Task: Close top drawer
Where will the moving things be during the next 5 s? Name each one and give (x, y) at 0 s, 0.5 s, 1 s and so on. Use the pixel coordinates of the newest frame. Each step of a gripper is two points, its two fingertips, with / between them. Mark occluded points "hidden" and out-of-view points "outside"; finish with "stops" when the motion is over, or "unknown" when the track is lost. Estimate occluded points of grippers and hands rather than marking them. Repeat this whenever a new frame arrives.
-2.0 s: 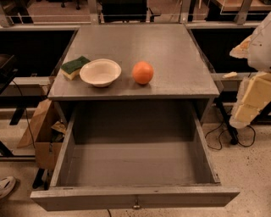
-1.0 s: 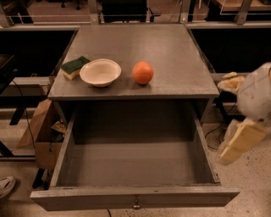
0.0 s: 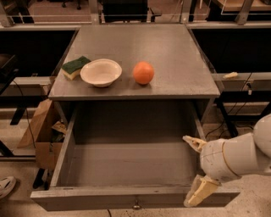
gray top drawer: (135, 154) (135, 153) (135, 152) (135, 150) (135, 146) (135, 145) (135, 142) (135, 141) (135, 139) (135, 136) (135, 133)
white gripper with yellow fingers: (184, 138)/(187, 204) (180, 151)/(182, 200) (176, 164)/(177, 196) (172, 171)/(173, 191) (171, 167)/(171, 184) (170, 165)/(171, 181) (168, 155)/(169, 177) (164, 137)/(165, 176) (162, 140)/(163, 170) (160, 143)/(161, 164) (159, 144)/(159, 158)

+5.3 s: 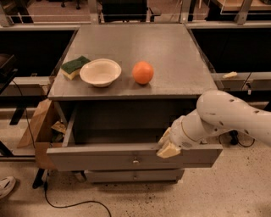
gray top drawer: (135, 131) (135, 130) (135, 130) (135, 129) (135, 127) (135, 123) (135, 120) stops
white gripper with yellow fingers: (158, 145)/(158, 154) (158, 143)/(158, 153) (154, 129)/(153, 154) (149, 117)/(147, 153) (145, 123)/(144, 148) (142, 128)/(142, 142) (142, 127)/(142, 136) (144, 123)/(142, 135) (148, 116)/(143, 138) (153, 110)/(145, 141) (160, 106)/(149, 144)

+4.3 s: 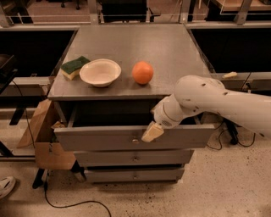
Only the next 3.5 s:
white gripper with yellow fingers: (151, 111)/(144, 140) (158, 107)/(147, 143) (162, 115)/(155, 141) (166, 129)/(164, 137) (165, 134)/(165, 137) (162, 135)/(162, 138) (159, 137)/(159, 139) (160, 134)/(155, 148)

